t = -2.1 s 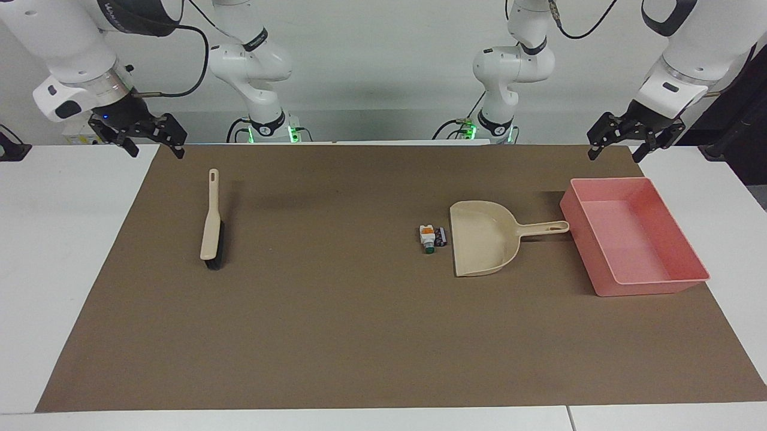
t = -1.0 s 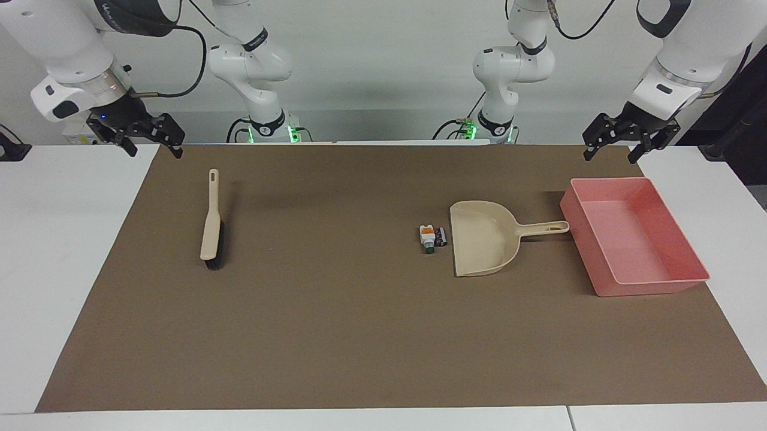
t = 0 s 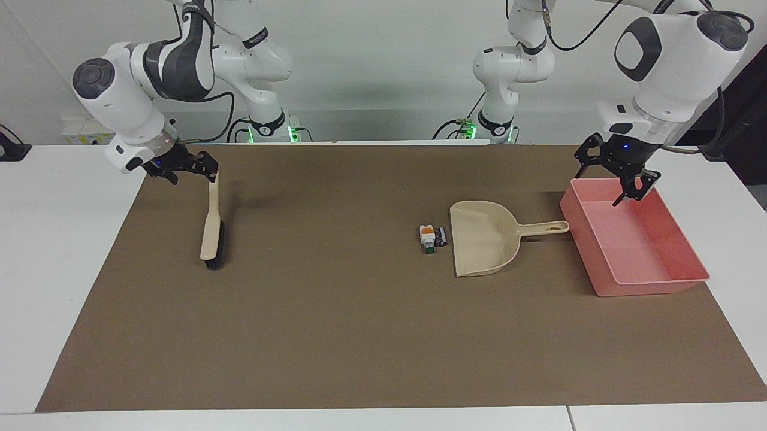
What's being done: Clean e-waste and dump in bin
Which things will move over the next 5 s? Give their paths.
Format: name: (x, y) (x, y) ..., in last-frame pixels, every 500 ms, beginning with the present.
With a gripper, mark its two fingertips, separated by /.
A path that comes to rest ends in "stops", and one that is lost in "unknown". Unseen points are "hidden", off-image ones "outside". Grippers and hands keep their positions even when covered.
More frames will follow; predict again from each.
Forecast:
beige hand brush: (212, 225) (212, 225) (212, 225) (212, 225) (212, 225) (212, 225) (216, 222) (241, 219) (301, 221) (336, 221) (360, 215)
robot's left gripper: (583, 177)/(618, 201) (567, 200)/(587, 228) (537, 212)/(551, 240) (532, 218)/(545, 245) (529, 218)/(541, 245) (529, 223)/(538, 244) (527, 227)/(531, 237) (539, 225)/(542, 235) (541, 219)/(544, 229) (535, 218)/(537, 228) (535, 216)/(537, 226)
robot's right gripper: (176, 181)/(212, 180) (189, 194)/(221, 193) (197, 199)/(228, 197) (202, 200)/(230, 197) (202, 199)/(225, 196) (206, 200)/(223, 197) (211, 199)/(220, 198) (229, 186)/(238, 184) (292, 189)/(301, 187) (331, 192)/(340, 191) (351, 186)/(360, 185)

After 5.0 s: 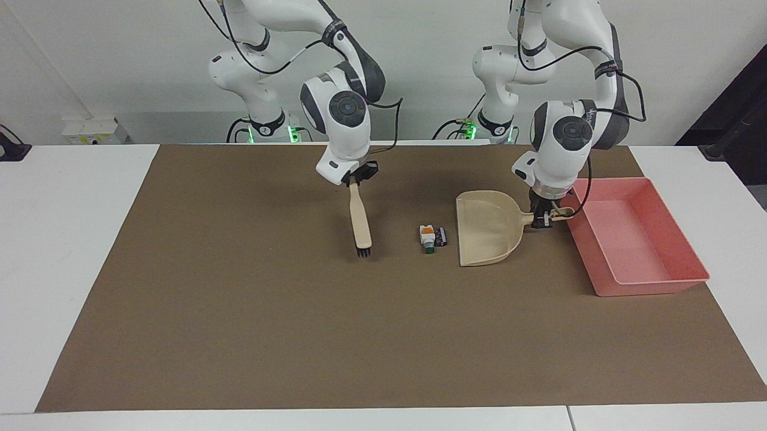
beige hand brush: (358, 214) (385, 220) (399, 219) (408, 218) (419, 217) (435, 216) (450, 217) (460, 214) (465, 213) (445, 218) (411, 227)
white and green push-button switch: (427, 238) (427, 238) (427, 238) (427, 238) (433, 237) (448, 236) (462, 237) (472, 238) (476, 238) (474, 238) (468, 237)
small dark capacitor: (441, 237) (441, 237) (441, 237) (441, 237) (445, 237) (459, 236) (474, 235) (482, 236) (486, 235) (483, 234) (478, 232)
robot's right gripper: (349, 186)/(358, 185) (376, 192)/(384, 192) (390, 192)/(398, 191) (399, 192)/(407, 192) (411, 190)/(419, 189) (431, 189)/(439, 189) (447, 192)/(455, 192) (457, 188)/(465, 188) (463, 186)/(471, 186) (456, 185)/(464, 185) (418, 193)/(426, 193)

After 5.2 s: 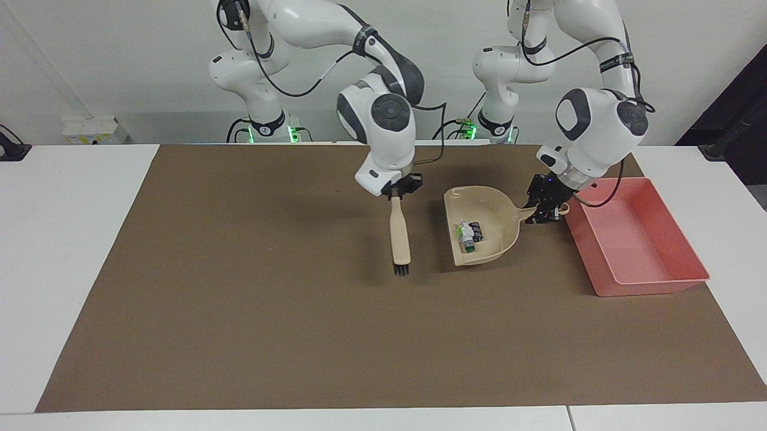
beige hand brush: (399, 230) (298, 236) (223, 237) (201, 235) (211, 233) (216, 232) (217, 232) (220, 232) stops
beige dustpan: (489, 223) (542, 204) (605, 193) (646, 193) (660, 193) (657, 190) (615, 196) (558, 210) (513, 224) (510, 231) (509, 234)
white and green push-button switch: (466, 237) (523, 218) (590, 208) (633, 207) (621, 226) (603, 246) stops
small dark capacitor: (476, 231) (538, 212) (613, 197) (653, 190) (628, 210) hidden (638, 219) stops
robot's left gripper: (528, 212)/(531, 222) (584, 191)/(590, 202) (648, 178)/(656, 187) (698, 165)/(707, 174) (709, 168)/(717, 178) (721, 163)/(727, 174) (675, 175)/(680, 185) (580, 200)/(582, 211) (552, 215)/(554, 225) (549, 226)/(552, 236) (548, 227)/(551, 237)
robot's right gripper: (389, 200)/(398, 199) (294, 199)/(303, 198) (211, 201)/(220, 200) (206, 205)/(215, 205) (215, 201)/(224, 201) (218, 203)/(226, 202) (218, 203)/(227, 203) (204, 207)/(226, 206) (190, 198)/(226, 196) (166, 178)/(208, 176) (151, 163)/(194, 162)

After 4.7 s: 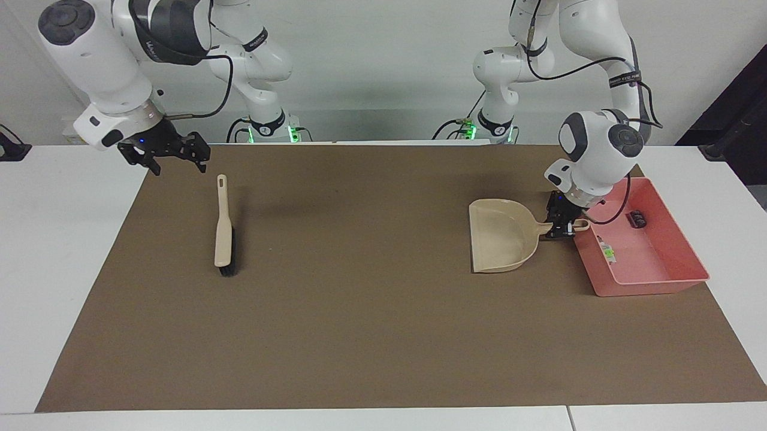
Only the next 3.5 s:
robot's left gripper: (549, 227)/(551, 237) (548, 223)/(552, 239) (554, 208)/(573, 234) (557, 199)/(591, 214) (576, 175)/(614, 181) (588, 149)/(629, 153) stops

